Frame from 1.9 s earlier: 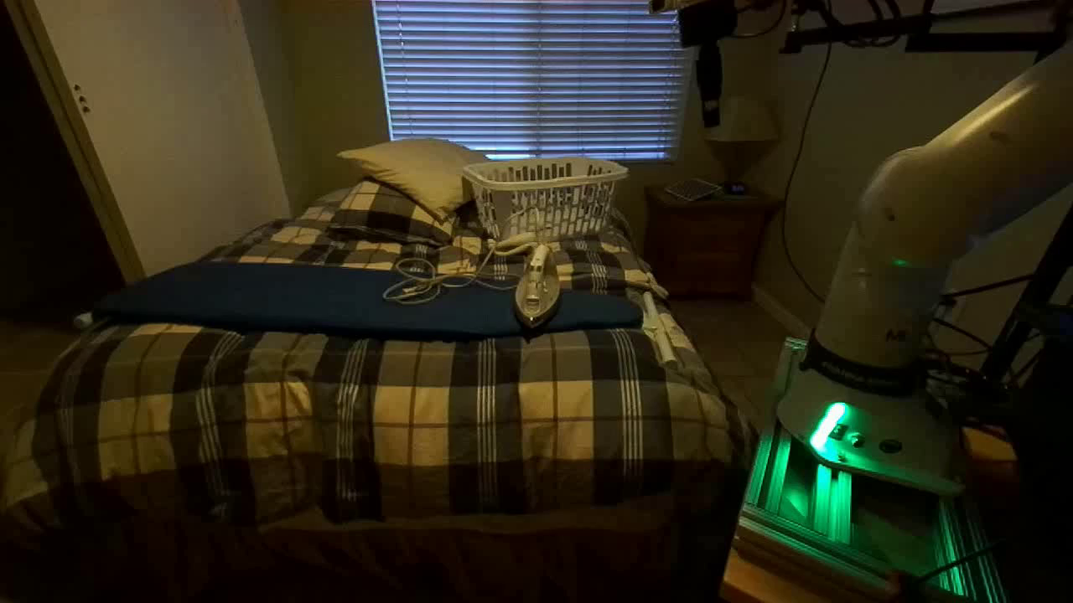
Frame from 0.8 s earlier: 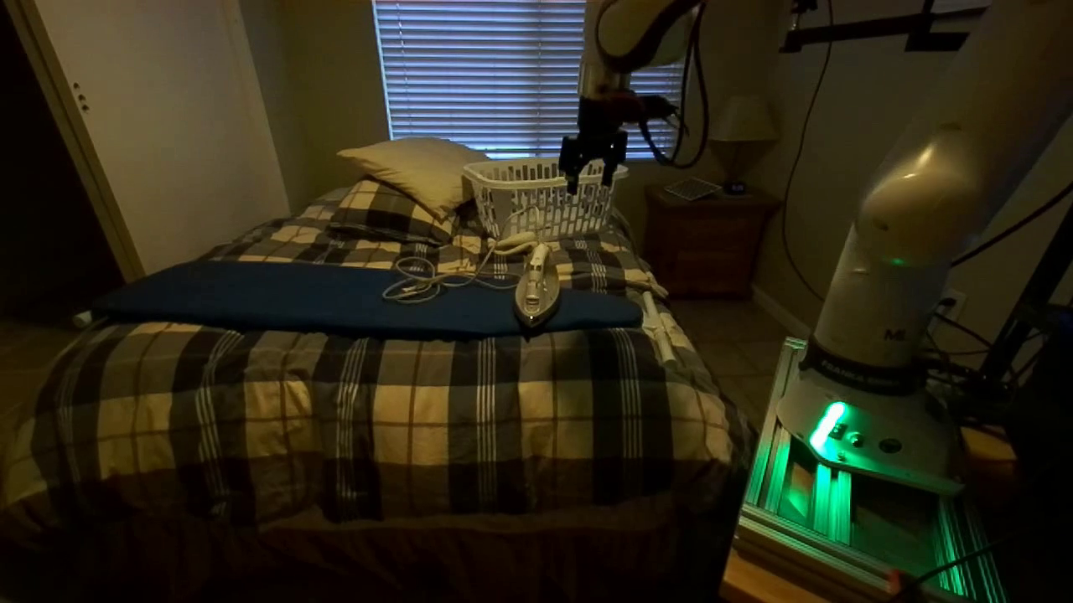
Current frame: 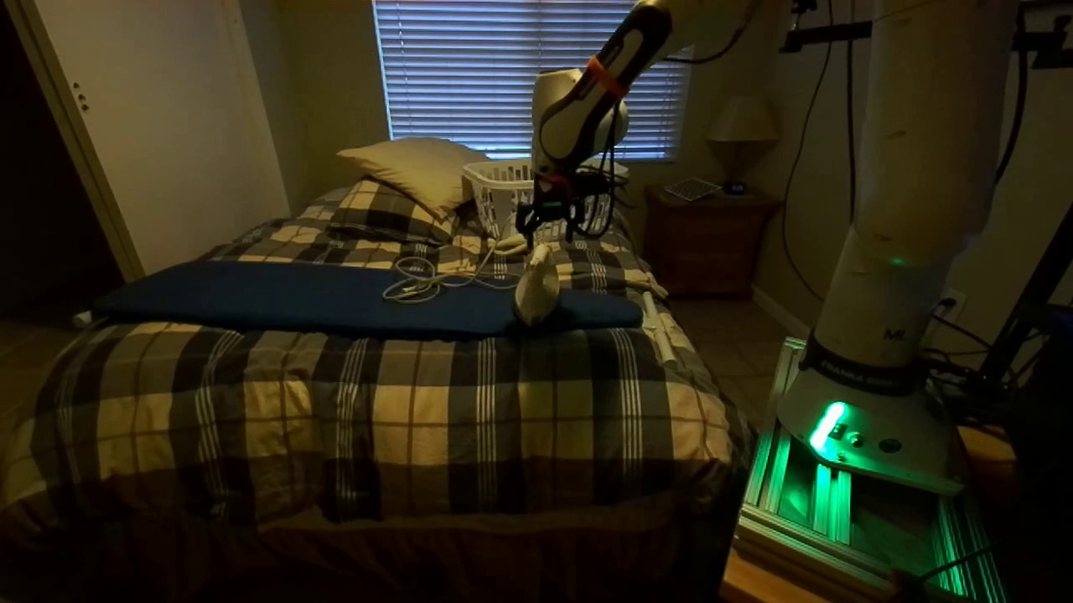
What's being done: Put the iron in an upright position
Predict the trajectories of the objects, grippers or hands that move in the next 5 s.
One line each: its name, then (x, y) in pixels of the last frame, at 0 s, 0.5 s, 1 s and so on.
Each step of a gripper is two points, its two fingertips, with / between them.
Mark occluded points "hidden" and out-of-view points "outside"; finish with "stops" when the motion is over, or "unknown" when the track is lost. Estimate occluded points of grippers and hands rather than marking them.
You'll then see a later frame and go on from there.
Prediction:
gripper: (568, 241)/(533, 247) (557, 254)/(523, 261) (554, 261)/(525, 267) (556, 270)/(522, 277) (554, 281)/(524, 288) (547, 286)/(530, 290) (549, 285)/(531, 289) (554, 265)/(533, 268) (561, 270)/(528, 279) (552, 275)/(526, 286) (545, 278)/(530, 285)

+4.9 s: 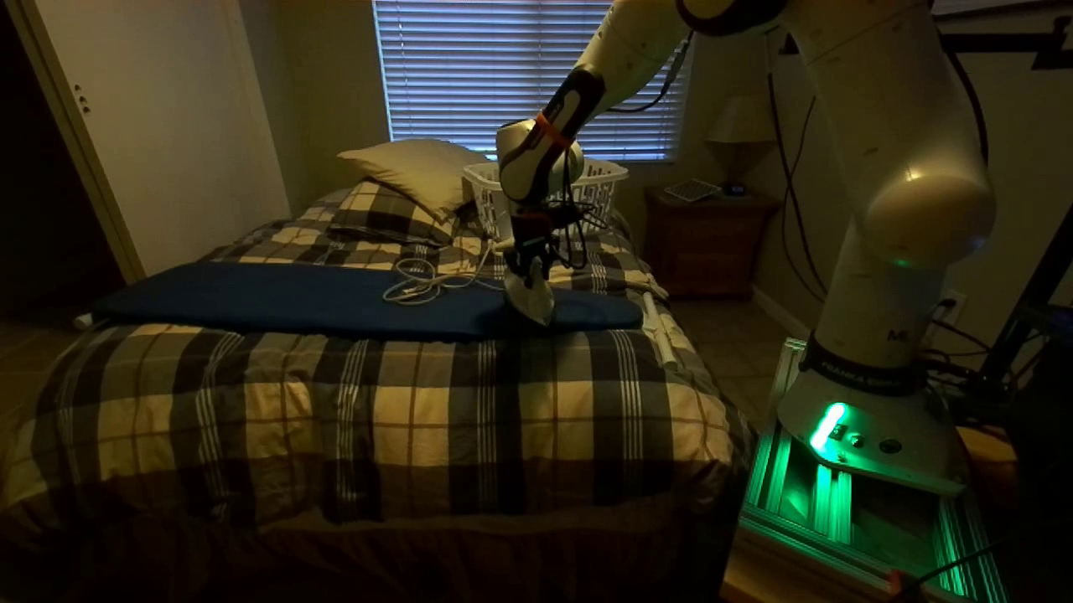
white clothes iron: (531, 288) (538, 286) (545, 283) (548, 279) (540, 273) (536, 272) (533, 271) (533, 270) (540, 268) stops
gripper: (546, 278)/(530, 285) (550, 278)/(534, 284) (564, 274)/(549, 275) (565, 271)/(549, 270) (559, 262)/(543, 258) (550, 255)/(533, 249) stops

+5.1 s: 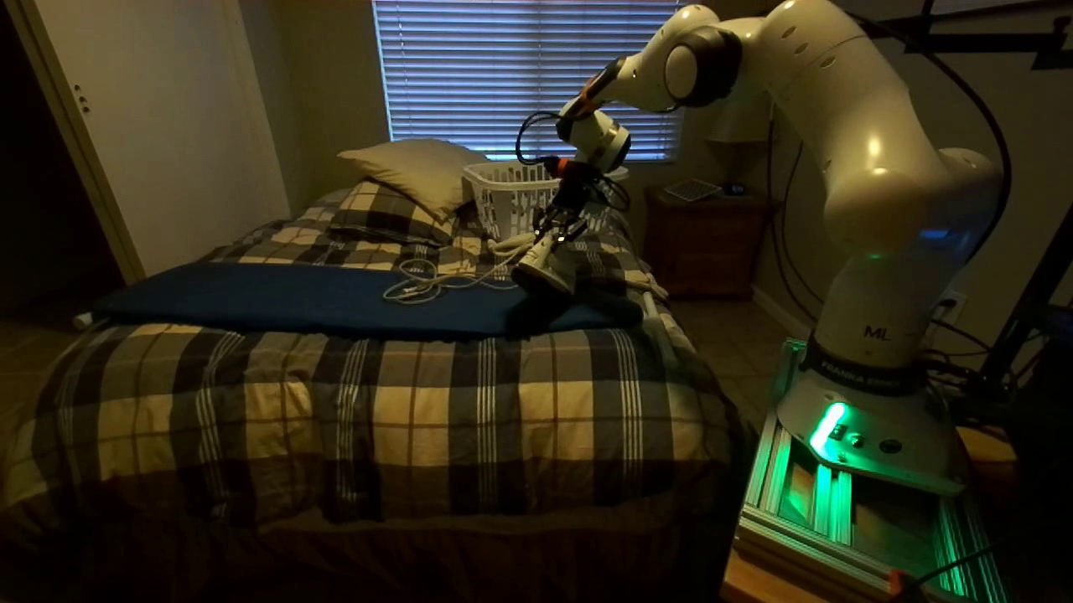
gripper: (554, 251)/(540, 247) (553, 244)/(538, 240) (554, 252)/(539, 248) (554, 270)/(536, 267) (559, 274)/(533, 271) (550, 279)/(538, 278) (547, 279)/(547, 279) (548, 265)/(548, 265) (545, 264)/(545, 264) stops

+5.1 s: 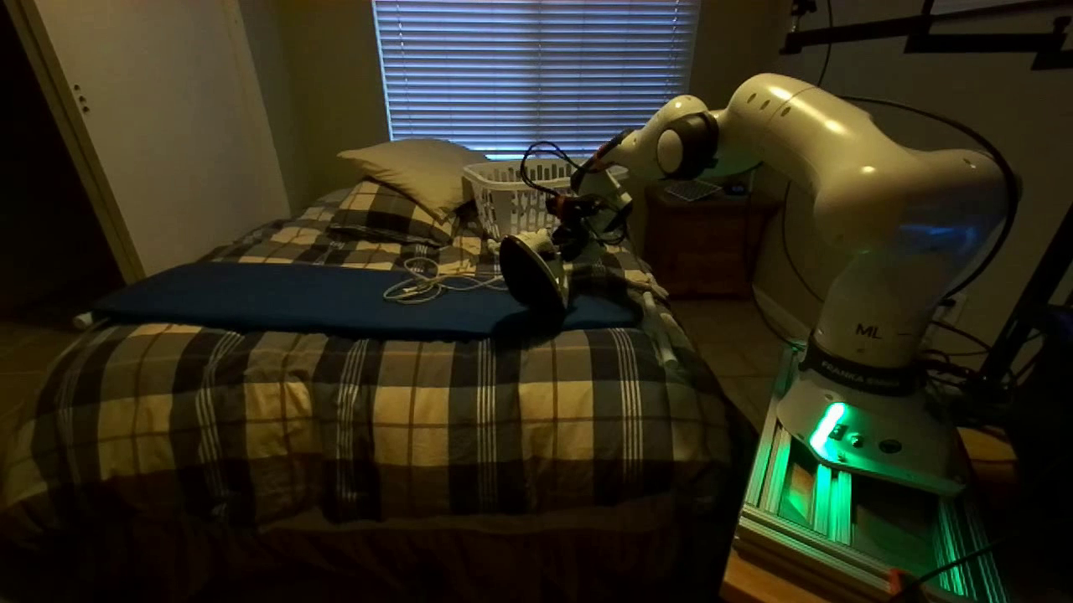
white clothes iron: (535, 273) (540, 271) (547, 271) (552, 273) (557, 275) (558, 272) (558, 266) stops
gripper: (541, 263)/(541, 263) (547, 263)/(547, 263) (550, 265)/(550, 265) (554, 270)/(554, 270) (548, 279)/(548, 279) (545, 282)/(545, 282) (550, 286)/(539, 283) (566, 288)/(541, 283) (577, 283)/(548, 277) (579, 267)/(549, 261) (573, 238)/(543, 229)

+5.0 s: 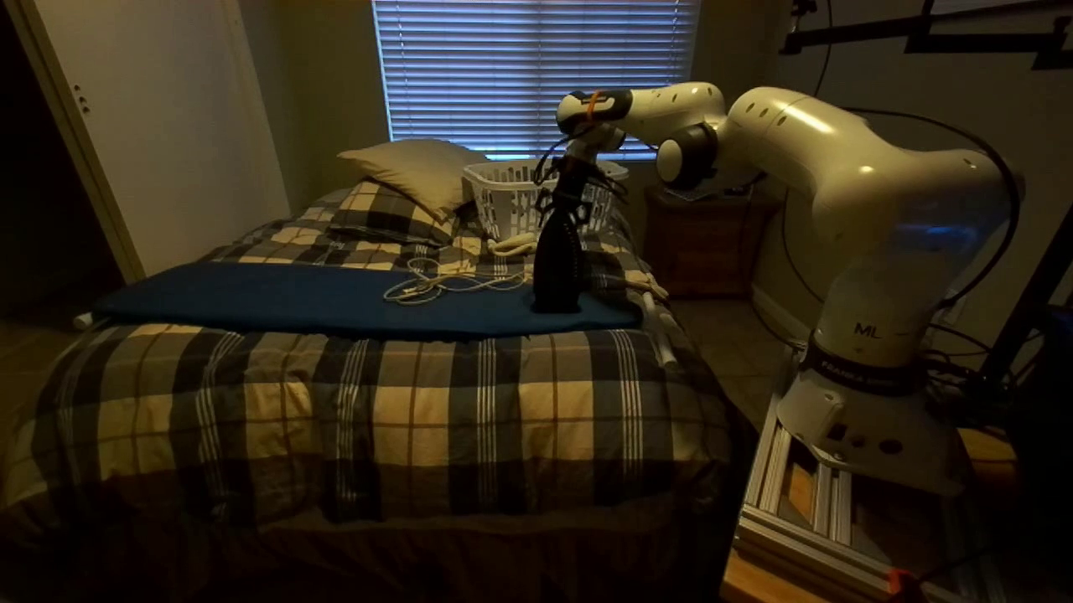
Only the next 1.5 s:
gripper: (573, 238)/(543, 229) (570, 213)/(539, 205) (563, 202)/(530, 195) (563, 200)/(529, 196)

